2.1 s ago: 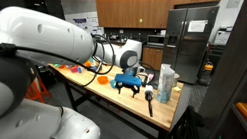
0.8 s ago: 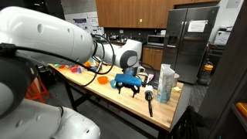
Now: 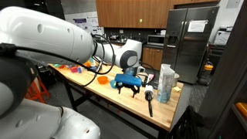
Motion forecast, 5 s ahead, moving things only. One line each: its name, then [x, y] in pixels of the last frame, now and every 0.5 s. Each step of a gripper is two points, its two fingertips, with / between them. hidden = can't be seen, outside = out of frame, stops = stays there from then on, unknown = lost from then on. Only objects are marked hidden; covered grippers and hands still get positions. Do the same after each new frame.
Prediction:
gripper: [133, 97]/[120, 94] [133, 97]/[120, 94] [139, 98]/[126, 100] [143, 98]/[130, 102] [143, 98]/[130, 102] [143, 98]/[130, 102] [143, 98]/[130, 102] [143, 98]/[130, 102] [143, 98]/[130, 102] [143, 96]/[132, 102] [142, 90]/[135, 98]

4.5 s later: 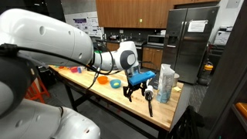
gripper: [143, 96]/[131, 101] [142, 91]/[135, 99] [139, 86]/[134, 93] [138, 82]/[134, 90] [132, 75]/[132, 82] [120, 75]/[122, 81] [116, 78]/[119, 83] [116, 82]/[119, 87] [117, 84]/[121, 89] [118, 85]/[122, 90] [119, 87]/[121, 90]

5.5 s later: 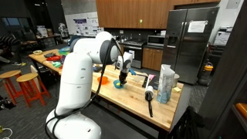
blue bowl: [118, 84] [119, 84] [119, 83] [117, 81] [112, 79] [110, 78] hidden hidden hidden hidden [111, 78]
yellow lemon-shaped toy: [119, 84] [119, 83] [120, 82] [117, 79] [113, 77] [110, 76] hidden hidden hidden hidden [109, 79]
gripper: [121, 86]/[121, 86] [121, 85]/[121, 86] [121, 85]/[122, 85] [119, 82]/[119, 82] [116, 80]/[116, 80] [112, 78]/[112, 78] [108, 77]/[109, 77] [110, 75]/[110, 75] [110, 73]/[111, 73] [116, 68]/[117, 69] [115, 79]/[115, 79]

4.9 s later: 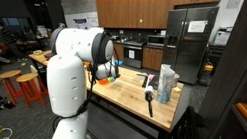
blue bowl: [111, 78] [109, 80] [112, 83] [113, 82] [110, 80] [106, 79] [104, 79] [101, 78] [101, 75] [103, 73] [100, 76]
yellow lemon-shaped toy: [110, 79] [108, 82] [110, 84] [111, 84] [108, 81] [104, 80] [102, 80] hidden [100, 76] [103, 75] [99, 78]
gripper: [115, 78]/[116, 78] [113, 81]/[114, 81] [116, 83]/[117, 83] [117, 82]/[117, 82] [114, 80]/[114, 80] [110, 79]/[110, 79] [110, 78]/[110, 78] [105, 78]/[105, 78] [106, 74]/[107, 74] [108, 73]/[109, 73] [104, 76]/[104, 76]

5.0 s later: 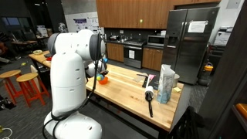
blue bowl: [100, 76] [101, 74] hidden hidden hidden hidden [104, 70] [111, 72] [114, 76] [117, 79] [118, 81]
gripper: [104, 76]/[104, 76] [105, 72]/[106, 72] [102, 73]/[102, 73] [105, 70]/[105, 70] [106, 70]/[106, 70] [107, 69]/[107, 69] [107, 69]/[107, 69] [115, 70]/[115, 70] [123, 72]/[123, 72] [122, 79]/[122, 79] [121, 79]/[121, 79]

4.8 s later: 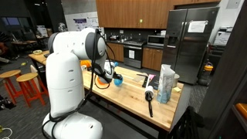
blue bowl: [118, 81] [118, 82] [118, 82] [117, 83] [114, 83] [111, 83] [112, 83] stops
gripper: [121, 79]/[121, 79] [121, 79]/[121, 79] [121, 81]/[121, 81] [121, 83]/[121, 83] [118, 84]/[118, 84] [114, 85]/[114, 85] [117, 85]/[117, 85] [119, 84]/[119, 84] [117, 85]/[117, 85] [115, 85]/[115, 85] [117, 86]/[118, 86]

